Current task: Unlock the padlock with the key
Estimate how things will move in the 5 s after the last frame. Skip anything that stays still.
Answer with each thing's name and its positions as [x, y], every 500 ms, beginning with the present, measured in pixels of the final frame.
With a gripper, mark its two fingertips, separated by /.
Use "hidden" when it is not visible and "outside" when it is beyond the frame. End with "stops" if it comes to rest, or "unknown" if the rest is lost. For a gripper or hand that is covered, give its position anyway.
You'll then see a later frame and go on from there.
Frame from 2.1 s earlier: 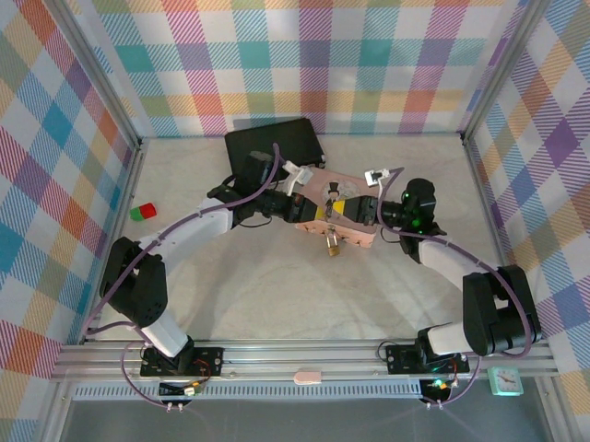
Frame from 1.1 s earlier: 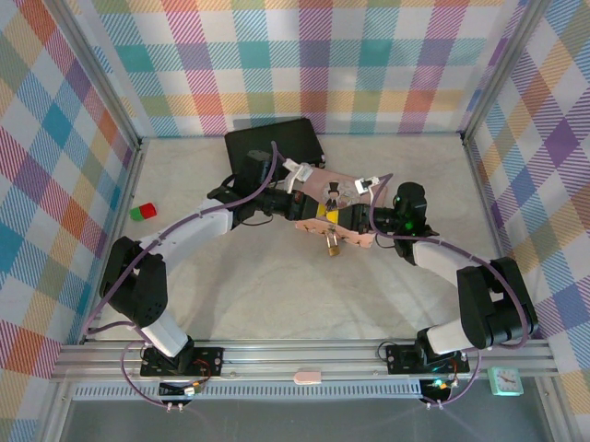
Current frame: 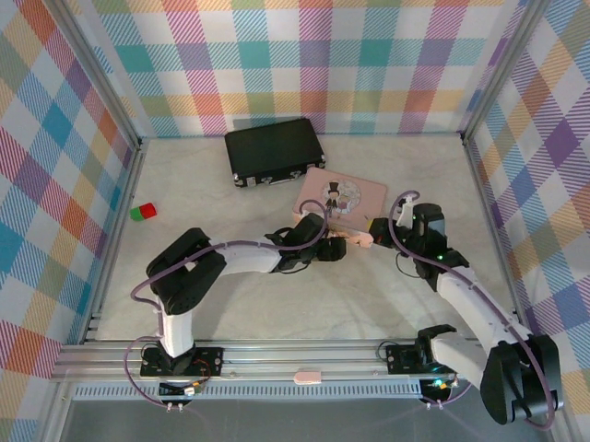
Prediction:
pink tin box: [339, 206] [339, 206] [339, 206] [337, 203] [342, 196] stops
robot's left gripper: [319, 246]/[341, 246] [324, 249]/[340, 249] [325, 247]/[334, 248] [331, 243]/[336, 243] [340, 229]/[343, 227] [343, 225]/[345, 223] stops
robot's right gripper: [370, 224]/[370, 224] [376, 224]/[376, 224] [378, 225]/[378, 225] [371, 234]/[371, 234] [360, 250]/[360, 250] [354, 241]/[354, 241] stops

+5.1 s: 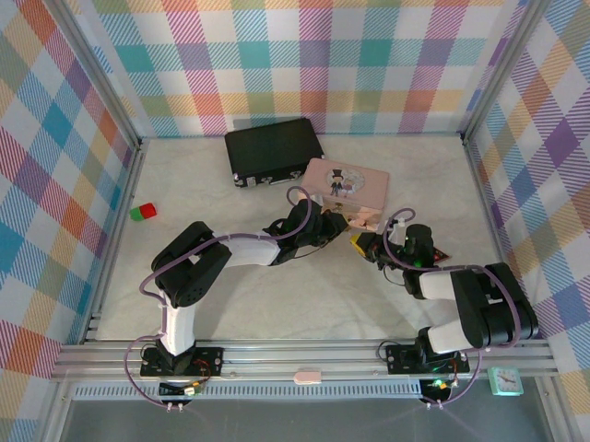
robot's left gripper: [345, 224]/[347, 222] [346, 223]/[348, 222] [344, 220]/[346, 218] [345, 218]/[346, 216] [345, 215]/[347, 213] [346, 215]/[348, 213] [352, 213]/[353, 211] [347, 216]/[348, 214] [345, 220]/[346, 218] [348, 222]/[350, 220] [353, 215]/[354, 214]
robot's right gripper: [353, 239]/[353, 239] [352, 236]/[352, 237] [350, 232]/[350, 232] [349, 229]/[349, 229] [352, 226]/[352, 226] [352, 225]/[352, 225] [358, 224]/[358, 224] [354, 226]/[354, 226] [351, 228]/[351, 228] [354, 229]/[354, 229] [359, 224]/[359, 224]

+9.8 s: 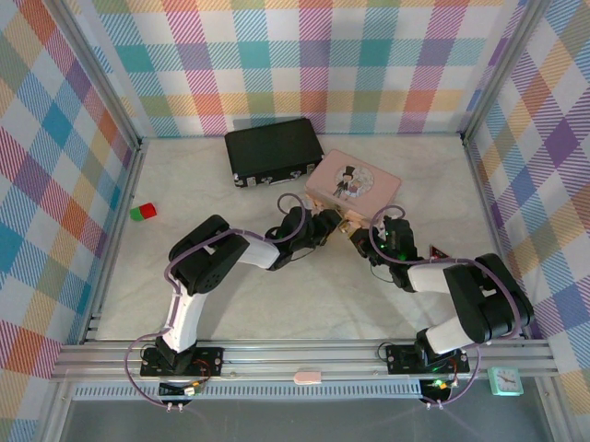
robot's left gripper: [333, 226]/[340, 216] [329, 221]/[333, 213] [332, 214]/[334, 210] [338, 215]/[338, 214] [335, 214]/[338, 207] [329, 220]/[335, 214] [333, 220]/[336, 215] [337, 214]/[337, 213] [340, 208]/[340, 207] [341, 206]/[341, 206] [322, 209]/[327, 202]
robot's right gripper: [350, 236]/[350, 236] [339, 229]/[339, 229] [337, 227]/[337, 227] [337, 226]/[337, 226] [340, 227]/[340, 227] [341, 226]/[341, 226] [339, 224]/[339, 224] [344, 216]/[346, 220] [343, 218]/[345, 221] [340, 218]/[340, 218] [344, 226]/[344, 226]

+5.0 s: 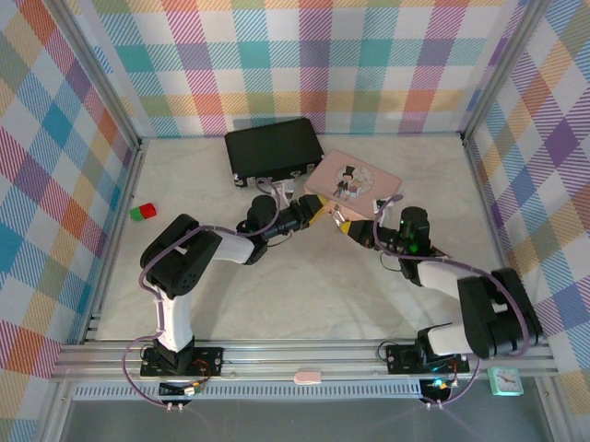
small silver key: [337, 223] [355, 225] hidden hidden hidden hidden [357, 236] [357, 232] stops
robot's left gripper: [323, 209]/[327, 202] [329, 222]/[342, 216] [331, 229]/[348, 226] [336, 226]/[345, 225] [338, 227]/[343, 226] [340, 227]/[343, 225] [348, 223]/[349, 221] [352, 220]/[354, 218] stops
robot's right gripper: [344, 226]/[344, 226] [363, 230]/[363, 231] [367, 228]/[367, 228] [370, 229]/[370, 229] [370, 230]/[370, 230] [364, 242]/[364, 242] [359, 243]/[360, 243] [361, 236]/[361, 236] [361, 235]/[361, 235] [361, 232]/[361, 232] [360, 229]/[360, 229]

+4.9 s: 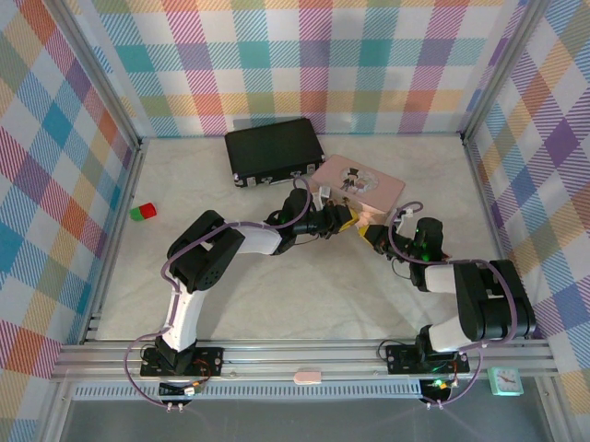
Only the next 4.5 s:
robot's left gripper: [354, 218]/[356, 216] [354, 218]/[356, 216] [357, 214]/[358, 212] [360, 215]/[361, 213] [359, 213]/[361, 211] [360, 213]/[361, 211] [359, 211]/[360, 210] [360, 208]/[361, 206] [360, 205]/[361, 205] [359, 214]/[361, 213]
robot's right gripper: [361, 230]/[361, 230] [358, 223]/[358, 224] [360, 219]/[360, 219] [364, 217]/[365, 221] [369, 220]/[371, 225] [365, 217]/[366, 220] [363, 215]/[363, 216] [363, 213]/[363, 213] [364, 211]/[364, 211] [366, 214]/[366, 223]

